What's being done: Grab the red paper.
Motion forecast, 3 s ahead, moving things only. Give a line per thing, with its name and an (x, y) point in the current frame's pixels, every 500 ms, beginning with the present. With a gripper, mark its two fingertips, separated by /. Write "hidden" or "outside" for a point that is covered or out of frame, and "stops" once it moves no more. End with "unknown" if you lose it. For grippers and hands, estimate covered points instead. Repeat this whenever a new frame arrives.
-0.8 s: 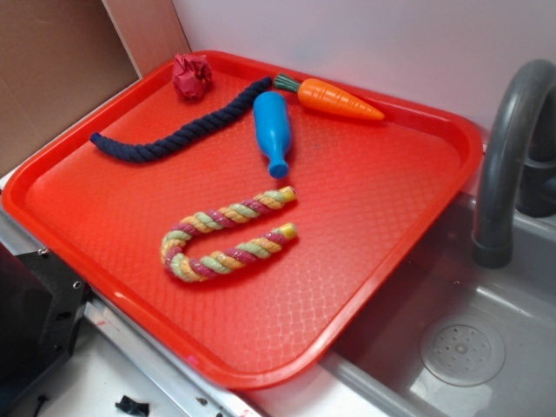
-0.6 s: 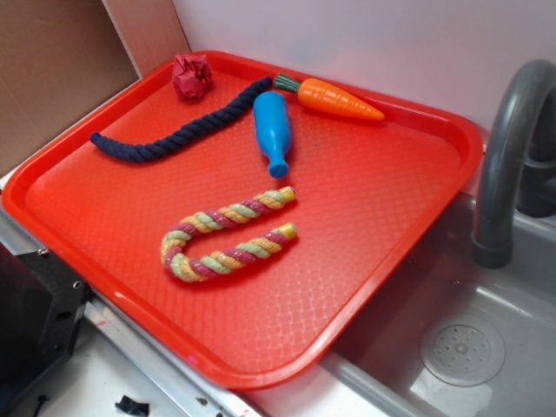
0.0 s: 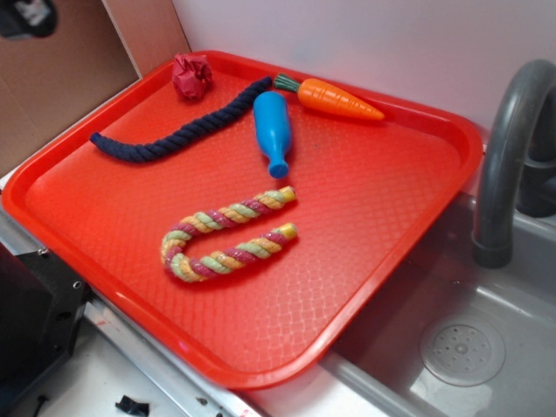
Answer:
crumpled red paper: (191, 76) (191, 76) (191, 76) (191, 76) (189, 75) (177, 52) (142, 3)
robot's right gripper: outside/(41, 19) (53, 43)/(117, 12) (128, 58)/(179, 25) (160, 66)/(207, 40) (171, 84)/(217, 64) (172, 65)/(206, 49) (135, 14)/(177, 1)

